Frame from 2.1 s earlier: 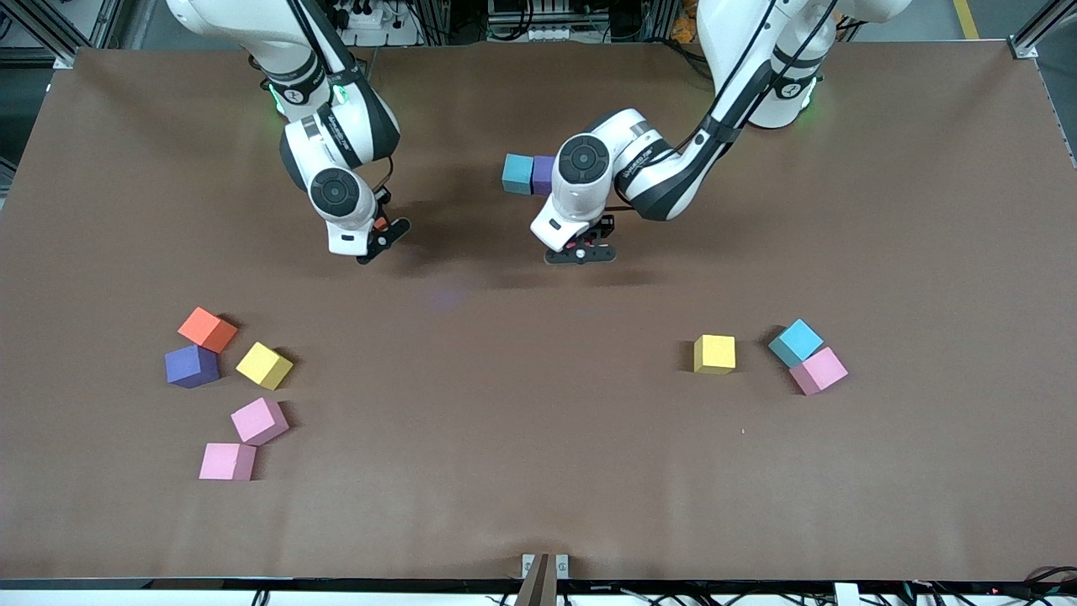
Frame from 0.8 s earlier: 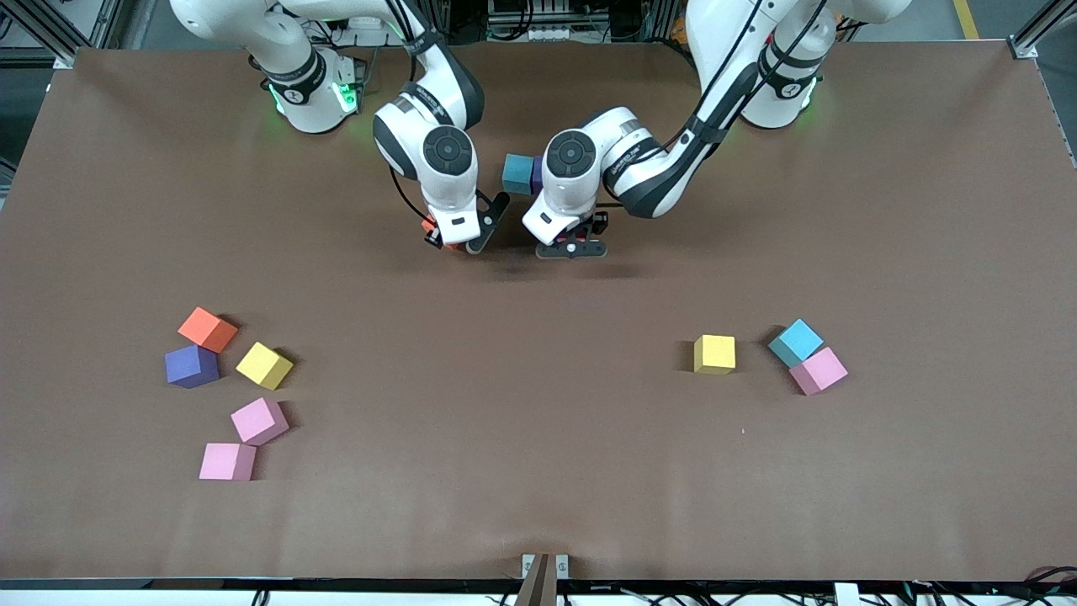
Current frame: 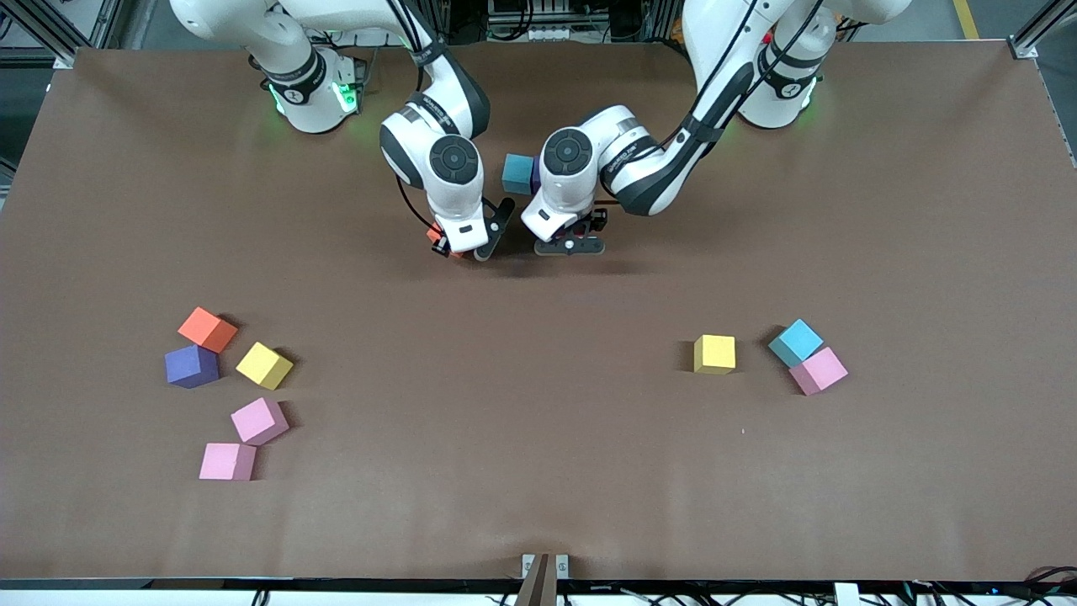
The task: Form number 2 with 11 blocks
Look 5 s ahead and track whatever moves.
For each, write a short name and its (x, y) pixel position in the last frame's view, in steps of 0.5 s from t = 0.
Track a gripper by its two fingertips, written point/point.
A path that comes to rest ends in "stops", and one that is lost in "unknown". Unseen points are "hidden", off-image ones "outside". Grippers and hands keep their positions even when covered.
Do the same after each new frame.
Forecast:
orange block: (446, 239) (447, 242) (460, 244) (487, 242) (510, 239) (531, 236) (536, 236) stops
robot's left gripper: (554, 232)/(583, 232) (554, 235)/(596, 236) (560, 240)/(603, 240) (572, 256)/(619, 254) (636, 287)/(685, 275) (694, 317)/(745, 306) (704, 328)/(756, 318) (704, 329)/(754, 319) (704, 329)/(754, 319) (697, 336)/(746, 327) (699, 346)/(749, 340)
robot's right gripper: (449, 247)/(461, 225) (450, 249)/(462, 227) (458, 253)/(469, 230) (492, 249)/(500, 225) (512, 249)/(519, 226) (534, 247)/(539, 224) (539, 246)/(544, 222) (541, 251)/(547, 217) (542, 254)/(549, 218) (540, 258)/(547, 221) (531, 253)/(539, 215)

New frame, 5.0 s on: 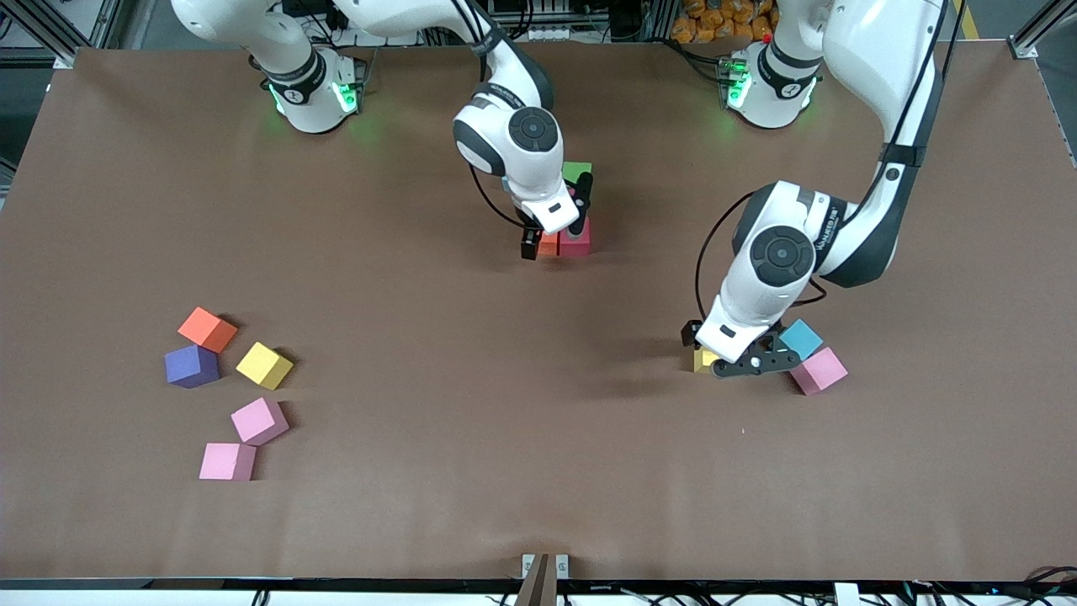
yellow block: (714, 353) (714, 353) (714, 353) (714, 353) (714, 354) (711, 351) (669, 322) (626, 293) (586, 267) (541, 236) (516, 221)
yellow block: (264, 365) (264, 365) (264, 365) (264, 365) (264, 365) (265, 365) (268, 365) (272, 364) (284, 362) (306, 358) (308, 358)
robot's left gripper: (697, 346)/(746, 339) (713, 352)/(763, 351) (704, 353)/(751, 350) (700, 356)/(747, 354) (699, 354)/(744, 353) (703, 356)/(735, 355) (685, 341)/(712, 344) (621, 281)/(649, 291) (576, 250)/(600, 266) (524, 213)/(541, 232) (508, 203)/(517, 224)
robot's right gripper: (532, 254)/(541, 215) (491, 266)/(506, 226) (389, 323)/(409, 279) (274, 351)/(304, 308) (201, 382)/(229, 339) (237, 390)/(262, 350) (248, 383)/(271, 344) (258, 377)/(277, 344) (273, 372)/(289, 349) (303, 364)/(323, 344) (293, 365)/(314, 346)

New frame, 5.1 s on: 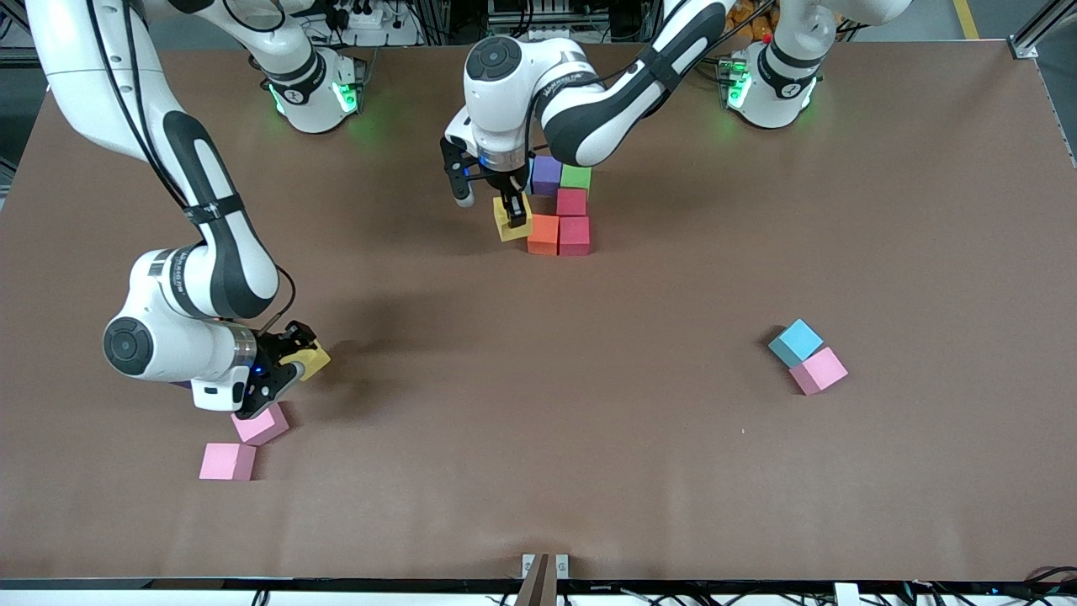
robot's left gripper: (507, 202)/(514, 224) (504, 200)/(506, 222) (505, 201)/(503, 224) (508, 203)/(506, 225) (505, 204)/(503, 226) (507, 206)/(505, 228) (510, 208)/(507, 230) (514, 214)/(512, 235) (517, 218)/(515, 240) (510, 210)/(510, 248) (499, 208)/(499, 247)

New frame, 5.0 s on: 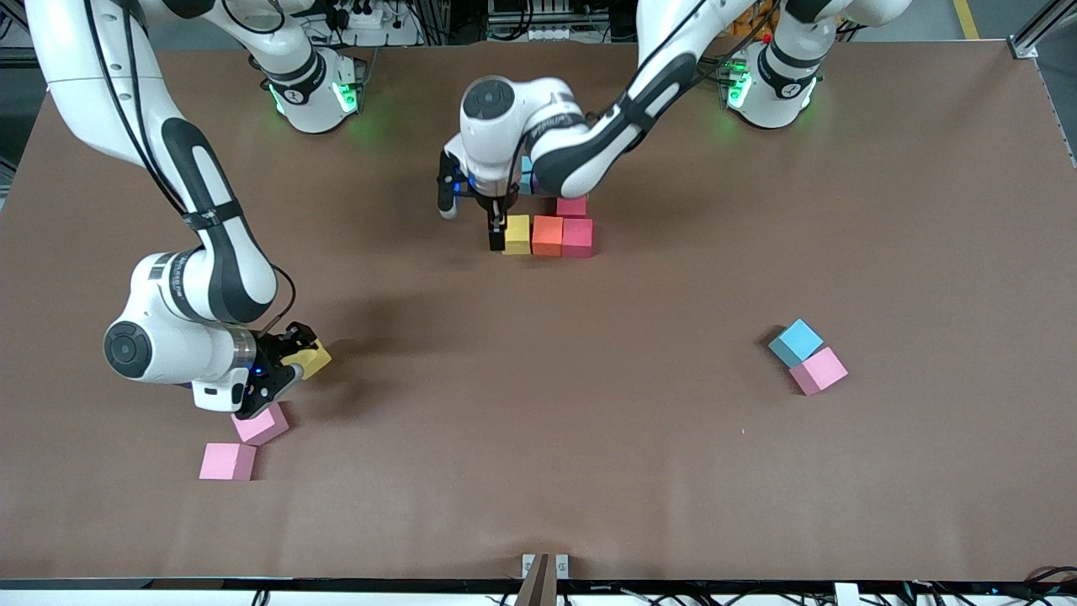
yellow block: (305, 359) (334, 355) (363, 351) (396, 345) (439, 325) (482, 306) (503, 289) (504, 277) (510, 267) stops
robot's left gripper: (497, 206)/(498, 245) (552, 187)/(571, 230) (763, 287)/(819, 317) (811, 312)/(867, 321) (795, 344)/(843, 327) (784, 366)/(819, 337) (788, 364)/(823, 335) (790, 355)/(823, 326) stops
robot's right gripper: (293, 364)/(314, 346) (310, 361)/(332, 345) (337, 356)/(361, 342) (383, 349)/(408, 338) (450, 327)/(477, 322) (484, 304)/(509, 302) (493, 287)/(518, 286) (493, 274)/(518, 274) (499, 266)/(524, 266) stops

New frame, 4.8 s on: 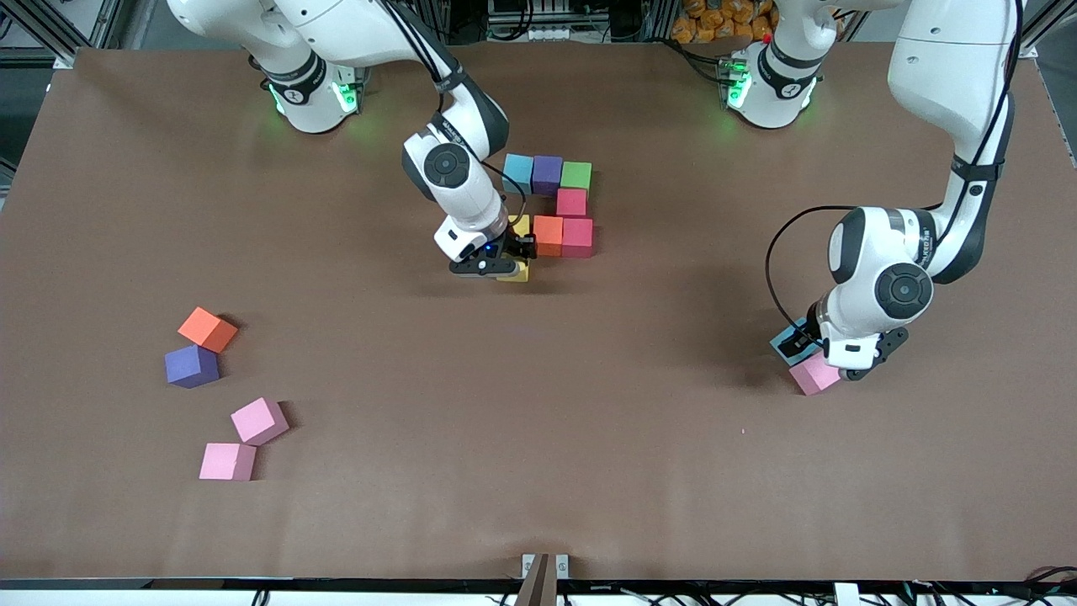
light blue block: (796, 343) (797, 342) (797, 342) (791, 353) (786, 351) (783, 349) (781, 348) (761, 346) (723, 340) (653, 326) (596, 305)
robot's left gripper: (788, 346)/(820, 317) (789, 351)/(821, 322) (793, 353)/(812, 336) (786, 363)/(805, 348) (780, 359)/(801, 344) (776, 357)/(797, 342) (775, 356)/(796, 341) (748, 356)/(770, 343) (720, 348)/(744, 337) (646, 332)/(674, 329) (576, 301)/(604, 302)
robot's right gripper: (500, 263)/(526, 263) (500, 259)/(525, 258) (493, 255)/(529, 256) (494, 253)/(534, 256) (494, 255)/(534, 259) (491, 260)/(531, 264) (489, 263)/(529, 266) (488, 266)/(528, 268) (459, 295)/(501, 294) (383, 332)/(426, 319) (290, 361)/(331, 339)

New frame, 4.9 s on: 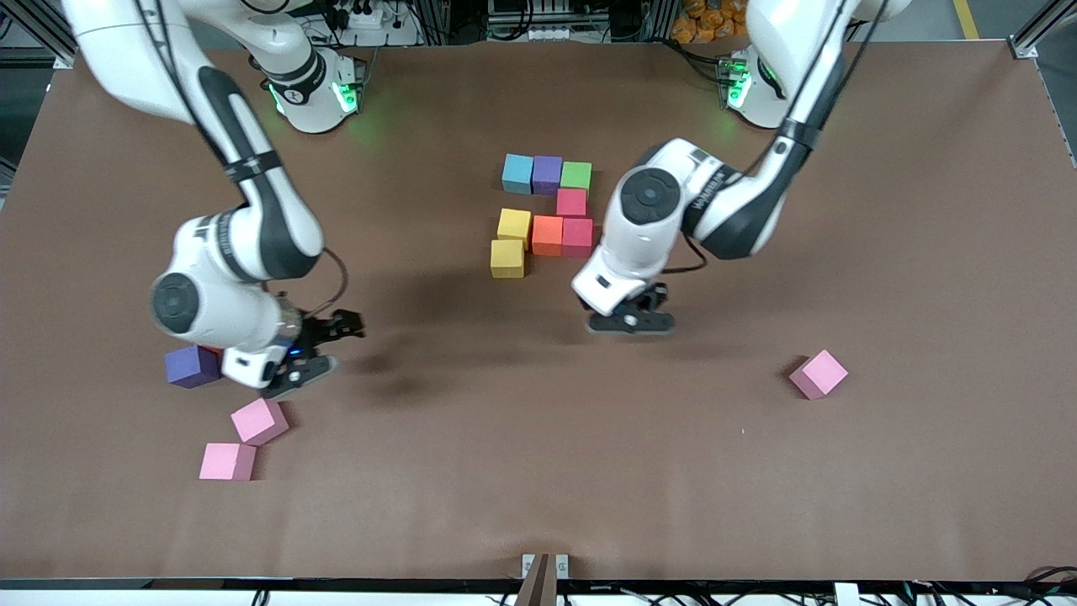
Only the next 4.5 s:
light blue block: (602, 306) (581, 302) (559, 298) (537, 295) hidden hidden hidden hidden hidden hidden
robot's left gripper: (597, 312)/(625, 312) (538, 283)/(565, 286) (528, 288)/(555, 291) (520, 292)/(546, 294) (516, 297)/(542, 300) (510, 293)/(535, 295) stops
robot's right gripper: (316, 354)/(357, 334) (226, 369)/(269, 345) (160, 365)/(205, 343) (164, 362)/(206, 342) (163, 370)/(205, 350) (159, 379)/(201, 357) (162, 384)/(202, 361) (163, 386)/(203, 363) (168, 384)/(201, 365) (173, 383)/(197, 367)

